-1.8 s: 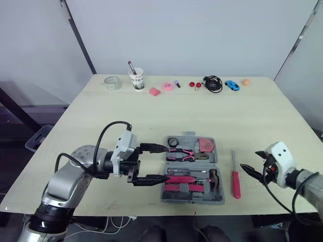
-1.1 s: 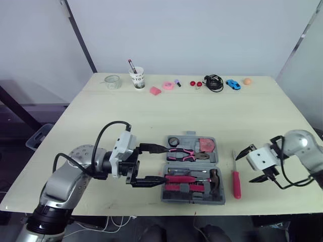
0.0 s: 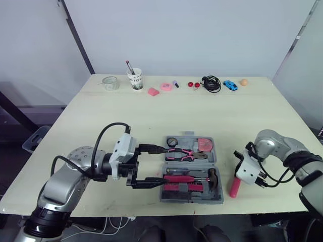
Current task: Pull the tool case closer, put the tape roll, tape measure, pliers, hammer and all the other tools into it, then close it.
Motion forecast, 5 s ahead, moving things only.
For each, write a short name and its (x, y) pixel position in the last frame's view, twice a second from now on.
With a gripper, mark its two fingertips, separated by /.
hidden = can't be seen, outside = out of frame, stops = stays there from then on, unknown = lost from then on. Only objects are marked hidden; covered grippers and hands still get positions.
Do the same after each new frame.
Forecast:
pink-handled screwdriver: (239, 176) (255, 180) (241, 170) (242, 170) (241, 169) (242, 170) (242, 169) (243, 163) (203, 173) (192, 187) (191, 190)
left gripper: (169, 151)/(169, 181) (172, 149)/(172, 180) (176, 149)/(174, 180) (176, 147)/(174, 177) (174, 147)/(173, 177) (174, 146)/(173, 176) (175, 146)/(173, 176) (169, 147)/(168, 176) (152, 155)/(148, 184) (145, 161)/(140, 191) (144, 164)/(140, 194)
right gripper: (239, 177)/(236, 175) (253, 185)/(252, 177) (237, 171)/(242, 167) (236, 169)/(240, 166) (234, 174)/(244, 170) (233, 166)/(246, 164) (237, 165)/(242, 163) (239, 164)/(243, 160) (200, 177)/(202, 173) (189, 190)/(190, 186) (187, 194)/(189, 189)

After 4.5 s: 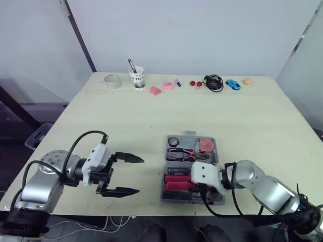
pink-handled screwdriver: (192, 187) (191, 190) (190, 194) (189, 197) stops
left gripper: (145, 161)/(140, 191) (144, 164)/(140, 194) (144, 167)/(139, 197) (144, 169)/(138, 199) (144, 168)/(139, 199) (144, 168)/(139, 199) (143, 164)/(140, 192) (140, 158)/(143, 181) (115, 161)/(127, 175) (106, 167)/(119, 180) (131, 160)/(137, 169)
right gripper: (189, 190)/(190, 186) (187, 194)/(189, 189) (186, 198)/(188, 192) (185, 201)/(187, 190) (185, 195)/(186, 188) (185, 193)/(186, 191) (203, 185)/(204, 184) (232, 172)/(233, 170) (259, 183)/(275, 174) (266, 190)/(282, 180) (240, 175)/(248, 167)

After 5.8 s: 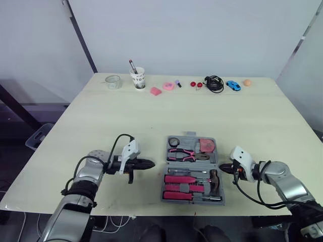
pink-handled screwdriver: (189, 197) (189, 197) (189, 198) (189, 202) (189, 204) (190, 206) (190, 207) (189, 207) (188, 206) (187, 206) hidden
grey tool case: (192, 171) (192, 171) (192, 172) (192, 175) (193, 177) (193, 178) (193, 179) (192, 179) (190, 179) (189, 176) (190, 181)
left gripper: (155, 164)/(155, 165) (163, 164)/(163, 166) (169, 163)/(168, 164) (168, 166)/(168, 167) (167, 167)/(167, 169) (166, 168)/(166, 170) (173, 173)/(173, 174) (180, 189)/(179, 190) (179, 195)/(179, 197) (179, 195)/(178, 197) (162, 184)/(164, 191)
right gripper: (219, 167)/(219, 166) (216, 167)/(216, 166) (215, 167)/(215, 166) (215, 170)/(216, 169) (219, 170)/(220, 167) (223, 169)/(224, 166) (218, 162)/(224, 157) (209, 153)/(214, 151) (201, 149)/(205, 151) (197, 150)/(201, 152) (208, 158)/(213, 154)

